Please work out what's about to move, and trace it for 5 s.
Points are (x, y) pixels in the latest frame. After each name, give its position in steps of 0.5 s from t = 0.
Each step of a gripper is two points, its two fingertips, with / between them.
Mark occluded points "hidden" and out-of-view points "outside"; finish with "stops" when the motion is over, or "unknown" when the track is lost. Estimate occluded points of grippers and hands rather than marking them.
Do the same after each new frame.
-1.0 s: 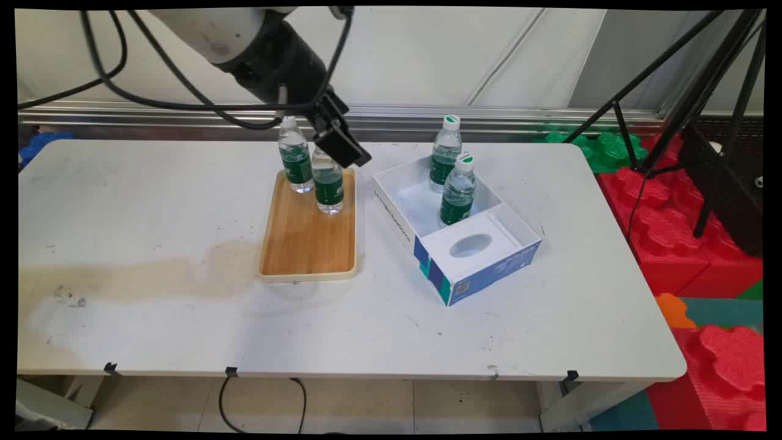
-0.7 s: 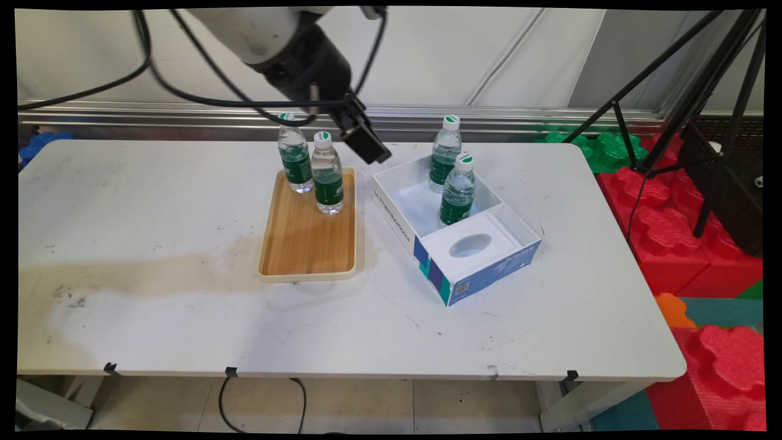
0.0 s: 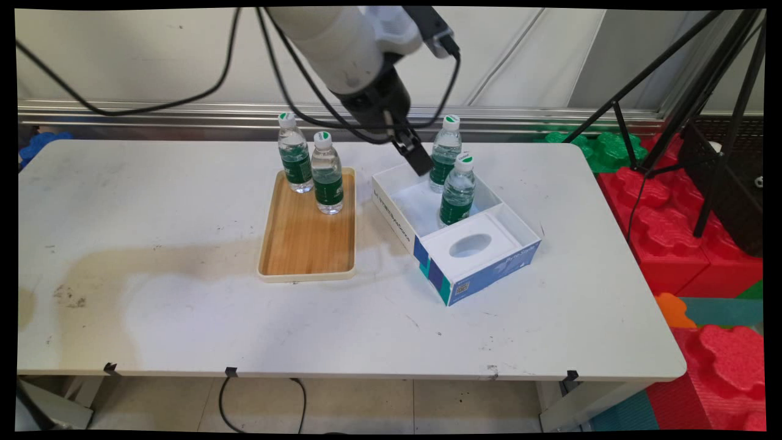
water bottle with green label: (458, 193) (458, 193) (458, 193) (462, 193) (462, 181) (451, 159) (409, 143) (354, 159) (316, 179) (319, 194) (322, 209)
gripper: (424, 172)/(425, 158) (452, 188)/(451, 165) (470, 202)/(466, 176) (480, 199)/(472, 181) (480, 187)/(473, 169) (467, 166)/(462, 148) (422, 152)/(423, 132) (362, 168)/(367, 147) (322, 189)/(330, 167) (325, 203)/(333, 181) (329, 217)/(336, 195)

